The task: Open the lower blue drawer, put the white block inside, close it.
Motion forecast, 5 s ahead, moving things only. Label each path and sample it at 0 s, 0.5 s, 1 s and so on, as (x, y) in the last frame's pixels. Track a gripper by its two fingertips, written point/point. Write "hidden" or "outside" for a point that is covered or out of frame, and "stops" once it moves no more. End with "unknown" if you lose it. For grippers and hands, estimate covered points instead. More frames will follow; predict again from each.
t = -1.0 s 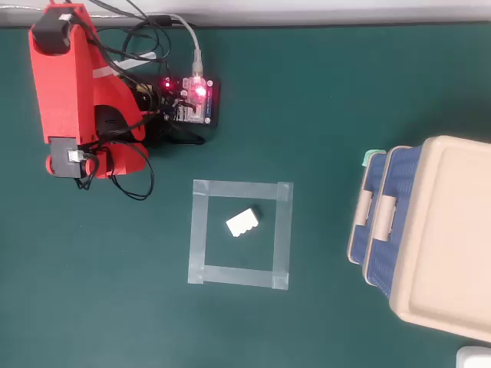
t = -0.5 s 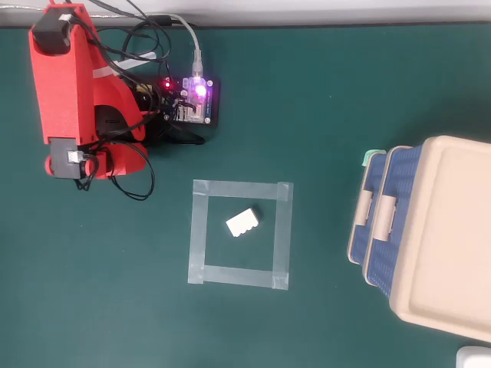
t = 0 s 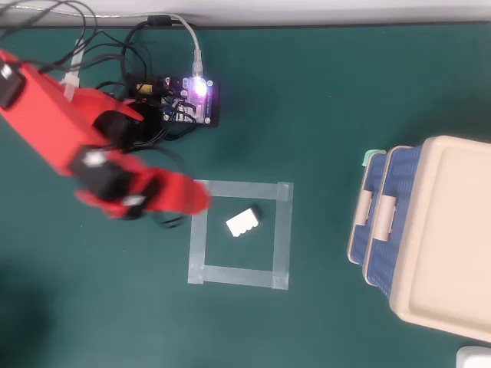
lower blue drawer: (411, 217) (411, 217) (411, 217) (411, 217) (399, 215) (370, 211) (340, 206) (335, 205) stops
gripper: (172, 198)/(195, 199) (308, 193)/(323, 193) (356, 192)/(363, 188) (374, 206)/(379, 204) (372, 212)/(374, 212) (294, 200)/(296, 201) (259, 194)/(266, 197) (223, 215)/(238, 231) (237, 223)/(251, 239) (244, 208)/(260, 223) (235, 207)/(243, 214)

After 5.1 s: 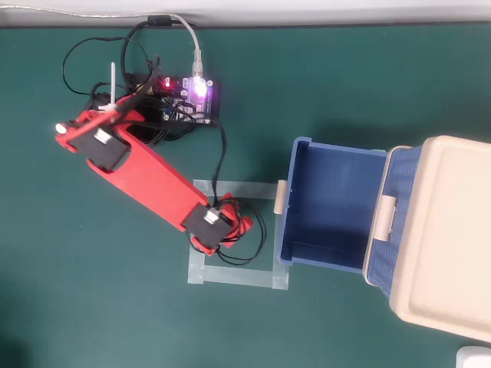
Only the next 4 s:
white block: hidden (306, 197) hidden (325, 187) (376, 193) hidden hidden hidden hidden
lower blue drawer: (335, 205) (335, 205) (335, 205) (335, 205) (391, 214) (411, 217) stops
gripper: (234, 209)/(242, 216) (309, 173)/(321, 179) (319, 171)/(338, 179) (226, 171)/(250, 179) (312, 204)/(336, 208) (337, 205)/(363, 208) (149, 208)/(176, 210) (124, 160)/(147, 158) (125, 160)/(147, 158)

